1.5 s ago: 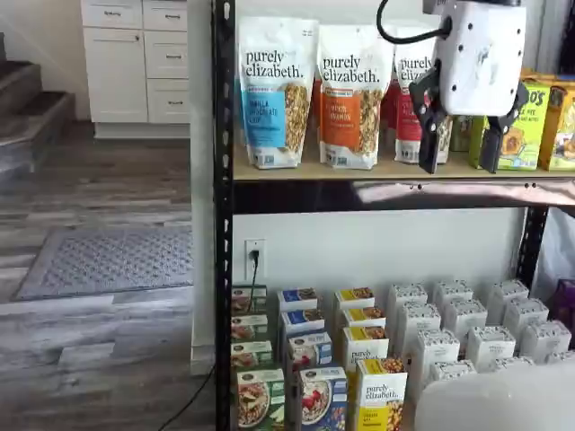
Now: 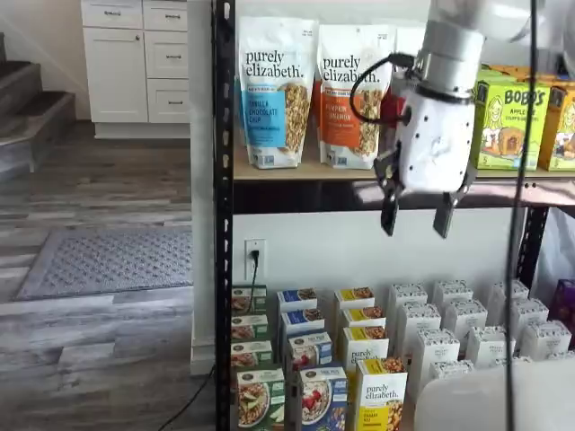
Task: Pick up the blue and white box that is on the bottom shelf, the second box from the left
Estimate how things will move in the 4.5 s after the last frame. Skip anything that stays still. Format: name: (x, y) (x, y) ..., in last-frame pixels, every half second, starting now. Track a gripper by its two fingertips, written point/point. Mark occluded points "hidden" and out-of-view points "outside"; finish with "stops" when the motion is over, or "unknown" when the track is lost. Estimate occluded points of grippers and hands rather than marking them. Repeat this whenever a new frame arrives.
white gripper with black fingers: (389, 235)/(444, 238) (372, 270)/(424, 269) (352, 302)/(400, 301) (336, 325)/(382, 325) (324, 351)/(368, 350) (319, 364)/(362, 363) (316, 373)/(358, 372) (314, 380)/(354, 378) (315, 381)/(355, 378) (319, 380)/(358, 376)

